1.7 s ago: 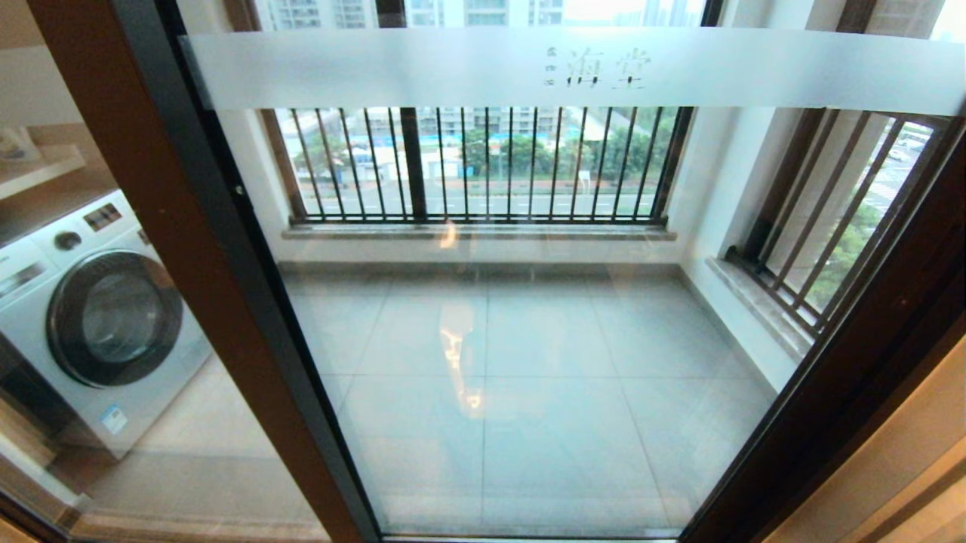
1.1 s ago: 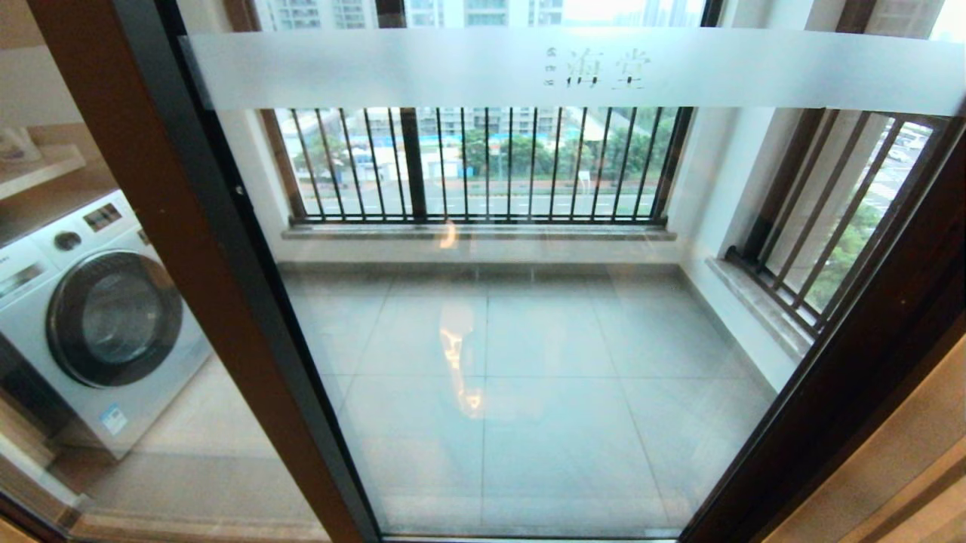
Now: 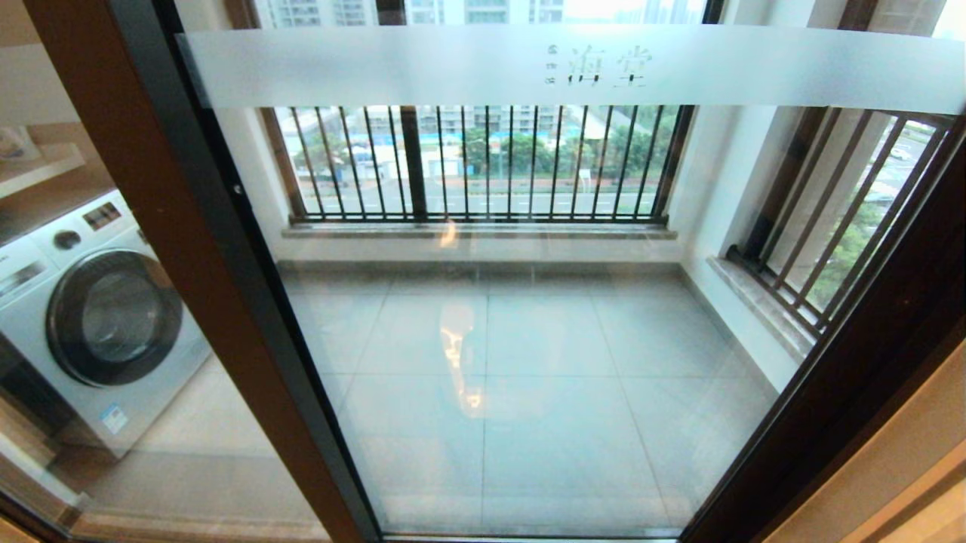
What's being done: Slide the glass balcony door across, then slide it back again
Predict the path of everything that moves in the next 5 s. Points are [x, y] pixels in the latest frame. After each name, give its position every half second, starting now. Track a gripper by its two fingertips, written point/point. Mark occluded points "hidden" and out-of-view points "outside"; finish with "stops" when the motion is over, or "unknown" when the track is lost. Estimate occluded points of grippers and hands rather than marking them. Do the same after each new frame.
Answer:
robot's right gripper: outside outside outside outside outside outside [950, 243]/[954, 243] [906, 240]/[909, 240] [896, 234]/[899, 234] [888, 233]/[891, 233] [868, 229]/[871, 229]

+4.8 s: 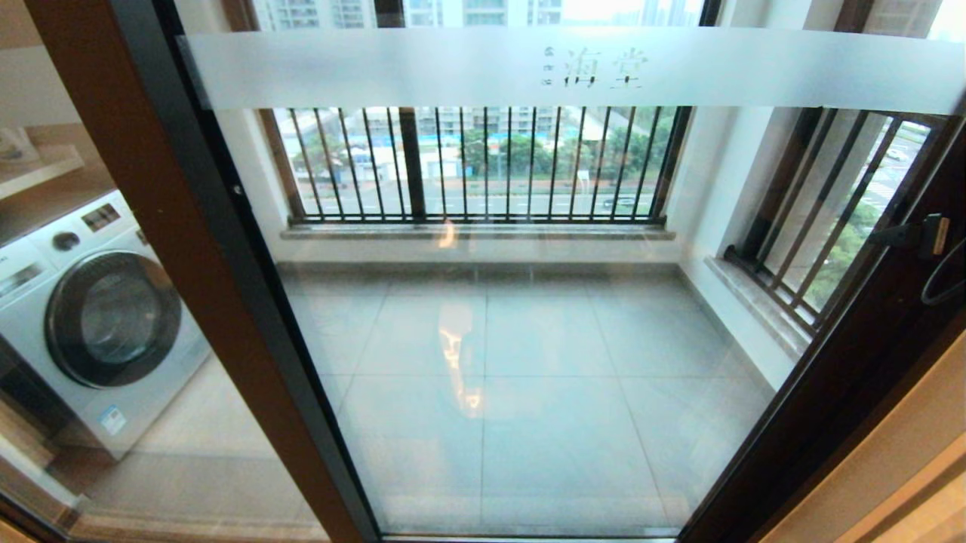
robot's right gripper: [872, 229]/[875, 230] [867, 230]/[869, 230] [872, 238]/[875, 238] [868, 241]/[871, 241] [854, 234]/[857, 234] [842, 237]/[845, 238] [851, 236]/[853, 236] [888, 239]/[891, 239] [902, 241]/[905, 242] [889, 235]/[892, 235] [878, 233]/[881, 233]

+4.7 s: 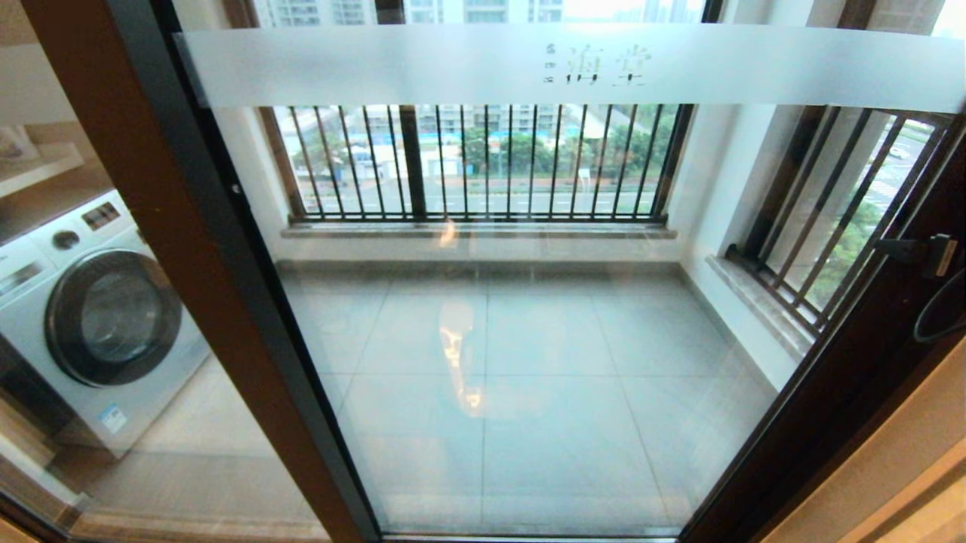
dark-framed sliding glass door: [552, 253] [552, 253] [550, 253] [546, 253] [529, 253] [509, 253] [497, 253] stops
robot's right gripper: [886, 233]/[889, 233] [869, 234]/[872, 234] [857, 235]/[859, 235] [843, 233]/[845, 234] [829, 235]/[832, 235] [809, 240]/[811, 240] [799, 242]/[802, 242] [789, 242]/[792, 242] [811, 245]/[814, 245] [848, 243]/[851, 244] [882, 237]/[885, 237]

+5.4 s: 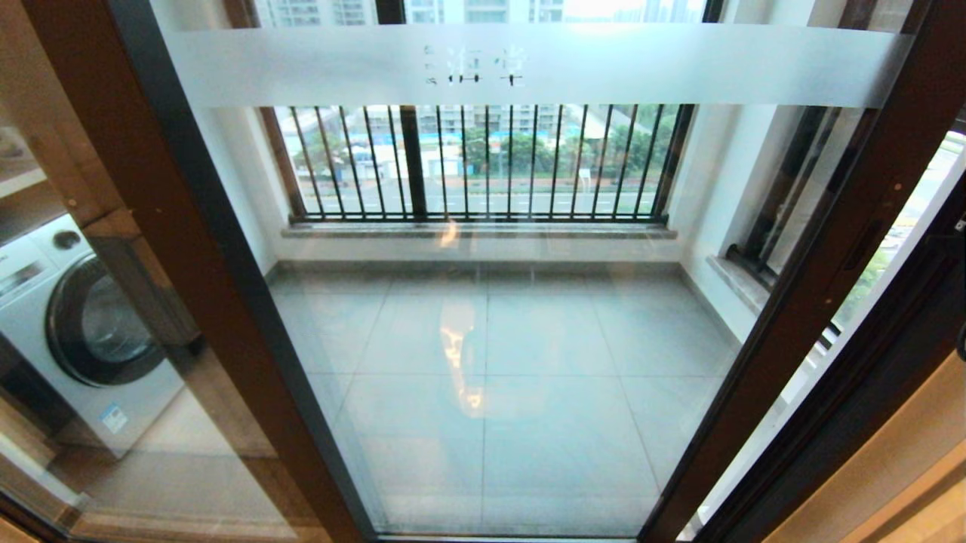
dark-framed sliding glass door: [495, 253] [495, 253] [495, 253] [494, 253] [490, 253] [475, 254] [458, 255] [450, 255] [438, 256] [420, 257] [407, 258]
robot's right gripper: [919, 226]/[922, 226] [894, 226]/[897, 226] [869, 222]/[871, 223] [834, 227]/[836, 227] [821, 228]/[823, 228] [810, 227]/[812, 228] [791, 231]/[793, 232] [770, 233]/[772, 233] [742, 234]/[744, 234] [724, 237]/[726, 237] [696, 245]/[698, 245]

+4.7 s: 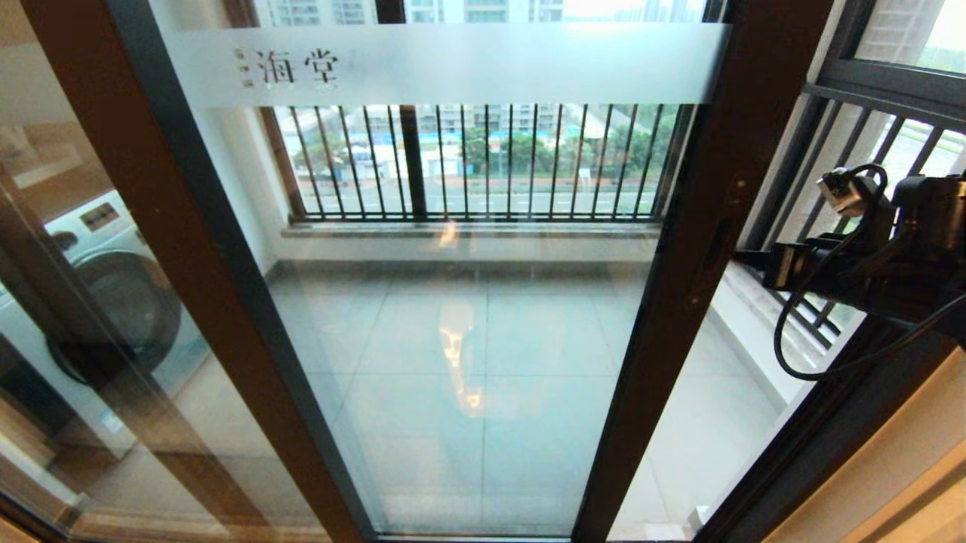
dark-framed sliding glass door: [411, 258] [403, 258] [402, 258] [398, 258] [386, 259] [371, 259] [369, 259] [368, 259] [364, 260] [351, 262] [339, 262]
robot's right gripper: [709, 243]/[711, 243] [694, 240]/[696, 240] [682, 234]/[684, 234] [666, 233]/[668, 233] [656, 236]/[658, 236] [644, 233]/[646, 233] [629, 234]/[631, 234] [618, 234]/[620, 234] [610, 229]/[613, 229] [599, 230]/[601, 230] [587, 229]/[589, 229]

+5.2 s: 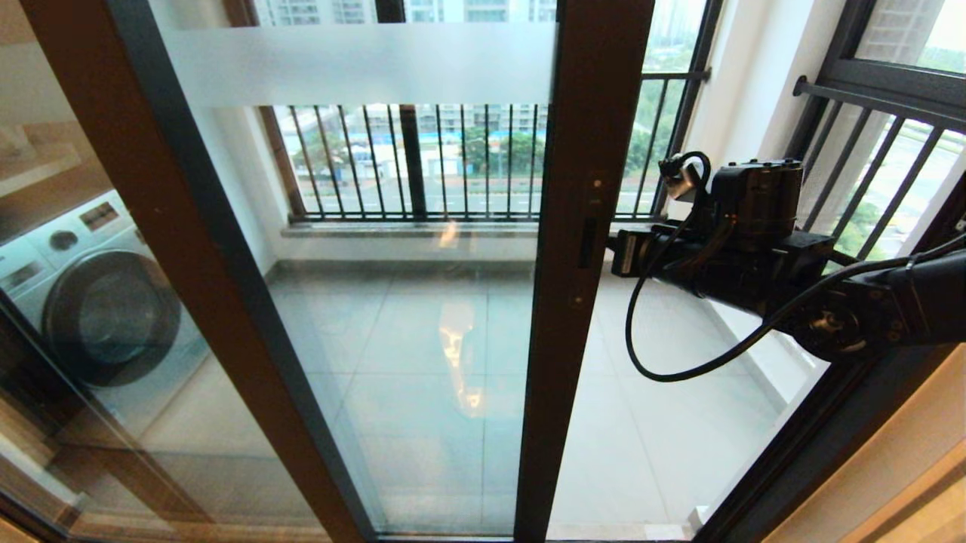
dark-framed sliding glass door: [335, 262] [331, 262] [320, 263] [307, 265] stops
robot's right gripper: [579, 229]/[581, 229] [559, 233]/[561, 232] [547, 238]/[549, 237] [538, 240]/[541, 240] [566, 238]/[568, 238] [674, 240]/[677, 240] outside outside stops

